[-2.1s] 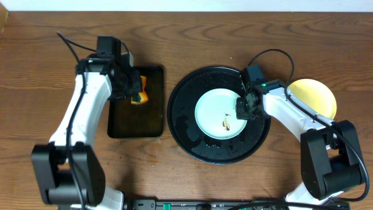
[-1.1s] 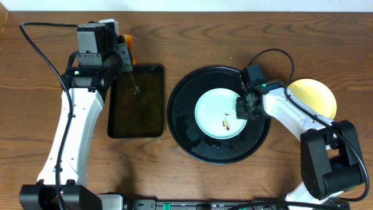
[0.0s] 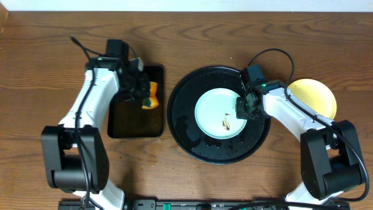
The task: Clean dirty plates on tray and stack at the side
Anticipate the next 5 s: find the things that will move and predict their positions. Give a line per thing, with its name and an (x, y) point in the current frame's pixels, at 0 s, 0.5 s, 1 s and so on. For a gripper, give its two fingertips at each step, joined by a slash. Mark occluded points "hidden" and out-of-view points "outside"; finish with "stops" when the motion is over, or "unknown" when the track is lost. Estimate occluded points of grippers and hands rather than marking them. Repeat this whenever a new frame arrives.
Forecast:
orange and green sponge: (149, 96) (207, 99) (229, 112) (227, 116) (215, 113) (194, 103) (174, 95) stops
pale green plate: (220, 114) (220, 114) (220, 114) (220, 114) (219, 114) (218, 114) (217, 114) (219, 115) (223, 122) (230, 117) (235, 109)
robot's left gripper: (147, 96)/(148, 96) (207, 98)/(208, 98) (231, 112)/(232, 112) (235, 117)/(236, 116) (205, 110)/(206, 110) (191, 96)/(192, 96) (172, 93)/(173, 93) stops
robot's right gripper: (246, 113)/(246, 113) (246, 113)/(246, 113) (246, 114)/(246, 114) (246, 114)/(246, 114) (246, 114)/(246, 114) (242, 114)/(245, 114) (241, 115)/(241, 115) (249, 96)/(249, 96) (250, 114)/(250, 114) (250, 123)/(250, 123) (250, 110)/(250, 110)

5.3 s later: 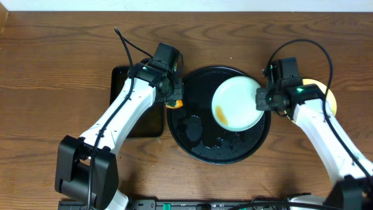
orange and green sponge: (174, 96) (174, 96) (174, 96) (174, 96) (174, 96) (174, 96) (174, 96) (174, 96) (174, 96) (174, 96) (195, 98)
pale green plate: (238, 104) hidden (234, 110) (233, 113) (232, 111) (231, 103) (244, 93) (258, 87) (294, 91) (307, 101) (308, 103)
robot's left gripper: (171, 94)/(172, 94) (171, 94)/(172, 94) (171, 94)/(172, 94) (171, 94)/(172, 94) (171, 94)/(172, 94) (171, 94)/(172, 94) (171, 94)/(172, 94) (171, 94)/(172, 94) (171, 94)/(172, 94) (171, 94)/(172, 94) (198, 97)/(199, 97)
robot's right gripper: (264, 99)/(264, 99) (245, 88)/(245, 88) (243, 83)/(243, 83) (265, 98)/(274, 99) (252, 118)/(260, 119) (253, 107)/(253, 107) (276, 85)/(276, 85) (271, 81)/(271, 81) (326, 93)/(326, 93) (333, 105)/(340, 110) (298, 106)/(308, 112)

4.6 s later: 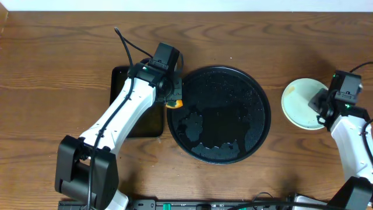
orange and green sponge: (174, 96) (203, 99) (169, 88) (154, 90) (143, 95) (139, 97) stops
robot's left gripper: (171, 94)/(172, 94) (198, 99)/(199, 99) (170, 90)/(171, 90) (134, 92)/(136, 92) (126, 94)/(143, 92) (116, 112)/(140, 108) (106, 125)/(131, 122) (99, 134)/(126, 130) stops
robot's right gripper: (323, 101)/(332, 108) (297, 106)/(307, 113) (296, 107)/(306, 112) (289, 101)/(300, 105) (288, 101)/(300, 105) (257, 104)/(277, 103) (267, 122)/(299, 120) (269, 127)/(302, 125) (274, 130)/(308, 129) (282, 114)/(316, 115) (273, 119)/(305, 119)

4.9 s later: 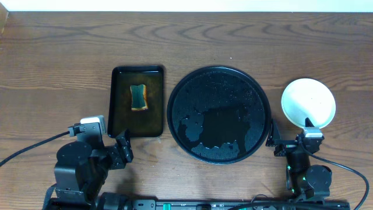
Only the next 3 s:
robot's left gripper: (99, 134)/(126, 131) (99, 134)/(126, 131) (99, 139)/(126, 135) (104, 119)/(127, 117) (108, 121)/(131, 119) stops

